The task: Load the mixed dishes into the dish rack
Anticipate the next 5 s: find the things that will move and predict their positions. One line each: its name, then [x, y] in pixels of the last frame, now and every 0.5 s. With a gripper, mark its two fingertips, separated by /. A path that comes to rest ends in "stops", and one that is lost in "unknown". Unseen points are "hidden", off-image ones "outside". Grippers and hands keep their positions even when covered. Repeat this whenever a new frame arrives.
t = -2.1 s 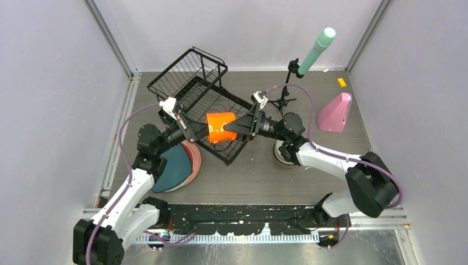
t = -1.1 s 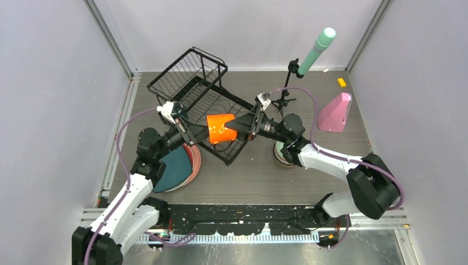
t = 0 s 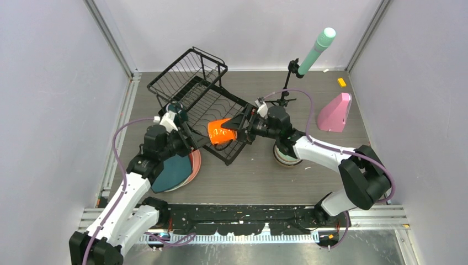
orange mug: [222, 131] [229, 131] [237, 130] [235, 129] [234, 128] [233, 127] [232, 125] [231, 124] [230, 123] [227, 120] [215, 112]
robot's left gripper: [199, 145]/[209, 139] [191, 146]/[204, 141] [190, 145]/[203, 140] [189, 146]/[203, 141] [189, 148]/[203, 142] [189, 149]/[203, 142] [189, 149]/[203, 143] [189, 150]/[202, 144] [166, 144]/[184, 138] [159, 153]/[178, 145] [166, 154]/[184, 147]
robot's right gripper: [222, 126]/[230, 136] [228, 126]/[243, 131] [230, 128]/[249, 128] [226, 125]/[246, 123] [225, 124]/[244, 121] [223, 125]/[242, 121] [221, 120]/[241, 115] [227, 122]/[248, 119] [238, 122]/[251, 125] [227, 119]/[239, 123] [212, 110]/[224, 115]

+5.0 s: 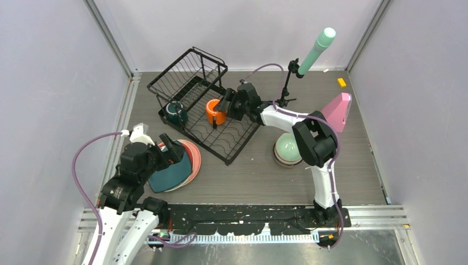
orange mug: [215, 112] [210, 110] [211, 110] [204, 106] [198, 101] [195, 99] stops
robot's left gripper: [165, 154]/[184, 147] [167, 155]/[186, 148] [168, 156]/[187, 149] [163, 157]/[182, 149] [165, 158]/[183, 150] [166, 159]/[185, 151] [166, 160]/[185, 152] [167, 160]/[185, 152] [167, 161]/[186, 153] [169, 161]/[188, 153] [175, 160]/[192, 152]
robot's right gripper: [214, 110]/[225, 115] [216, 117]/[226, 121] [219, 116]/[226, 118] [210, 114]/[216, 116] [206, 108]/[212, 110] [203, 109]/[211, 111] [204, 109]/[210, 111] [198, 103]/[204, 105] [199, 106]/[205, 108] [210, 116]/[217, 117] [223, 138]/[231, 137]

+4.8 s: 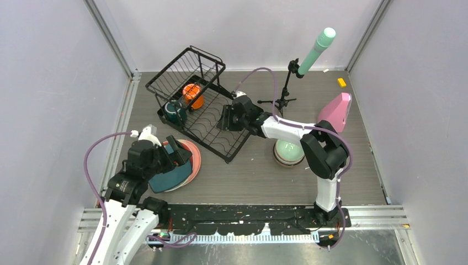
orange mug: [193, 97] [194, 97] [196, 98] [202, 102] [206, 104] stops
black wire dish rack: [204, 105] [205, 105] [208, 108] [214, 112] [218, 115] stops
dark green mug: [175, 112] [176, 112] [178, 113] [183, 118] [187, 120] stops
robot's left gripper: [173, 160]/[191, 152] [175, 160]/[192, 152] [177, 162]/[194, 154] [178, 163]/[195, 155] [184, 159]/[200, 153] [186, 158]/[202, 153] [186, 158]/[203, 154] [190, 157]/[207, 155] [201, 157]/[221, 162] stops
robot's right gripper: [217, 127]/[226, 127] [226, 143]/[234, 141] [226, 148]/[235, 146] [229, 155]/[238, 153] [242, 154]/[256, 150] [302, 124]/[320, 129] [299, 138]/[314, 144] [299, 144]/[310, 148] [300, 144]/[307, 147] [303, 146]/[307, 148] [303, 147]/[307, 148]

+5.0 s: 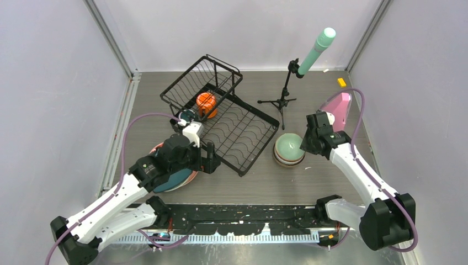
pale green bowl: [290, 147] [290, 147] [290, 147] [290, 147] [290, 147] [290, 147] [287, 144] [284, 140] [280, 137] [270, 139] [260, 143]
robot's left gripper: [200, 156]/[220, 161] [200, 156]/[220, 162] [200, 156]/[220, 162] [200, 156]/[220, 162] [200, 156]/[220, 162] [198, 155]/[218, 160] [199, 154]/[219, 158] [205, 153]/[224, 156] [222, 154]/[240, 156] [231, 143]/[249, 145] [236, 146]/[250, 147]
robot's right gripper: [303, 147]/[307, 148] [304, 147]/[307, 148] [305, 149]/[307, 150] [304, 148]/[308, 150] [303, 149]/[306, 150] [304, 149]/[306, 150] [305, 147]/[307, 148] [303, 144]/[305, 145] [292, 139]/[294, 140] [276, 142]/[278, 142] [271, 141]/[273, 141]

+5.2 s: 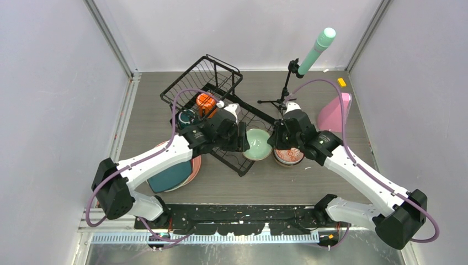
pale green bowl: [257, 144] [252, 146] [247, 151] [241, 148] [236, 138] [237, 136] [236, 136] [235, 130] stops
robot's left gripper: [237, 145]/[249, 146] [240, 146]/[241, 146] [236, 148]/[237, 148] [229, 147]/[229, 147] [230, 138]/[230, 138] [230, 135]/[231, 135] [230, 134]/[230, 134] [228, 128]/[229, 128] stops
robot's right gripper: [269, 141]/[271, 141] [264, 143]/[266, 143] [258, 143]/[263, 143] [241, 137]/[254, 138] [246, 128]/[254, 133] [244, 126]/[249, 132] [247, 125]/[256, 132] [251, 127]/[261, 134] [247, 120]/[252, 127] [243, 122]/[248, 129] [241, 125]/[247, 130]

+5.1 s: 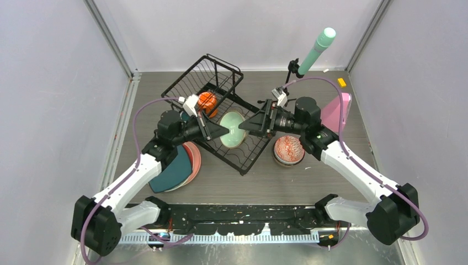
pale green bowl: [233, 130] [230, 134] [230, 134] [229, 134] [229, 134] [230, 136] [235, 139] [241, 140] [249, 136] [256, 132] [257, 132]
robot's left gripper: [228, 130]/[228, 130] [225, 133]/[225, 133] [224, 133]/[225, 133] [224, 134]/[224, 134] [224, 133]/[224, 133] [222, 134]/[225, 134] [220, 136]/[226, 136] [219, 138]/[226, 138] [211, 138]/[221, 138] [200, 141]/[214, 141] [184, 144]/[201, 142]
robot's right gripper: [239, 127]/[245, 132] [234, 132]/[240, 136] [235, 131]/[241, 136] [235, 131]/[241, 136] [235, 129]/[240, 134] [236, 131]/[242, 136] [238, 134]/[248, 139] [240, 135]/[253, 139] [242, 131]/[257, 133] [246, 132]/[263, 129] [248, 132]/[264, 125]

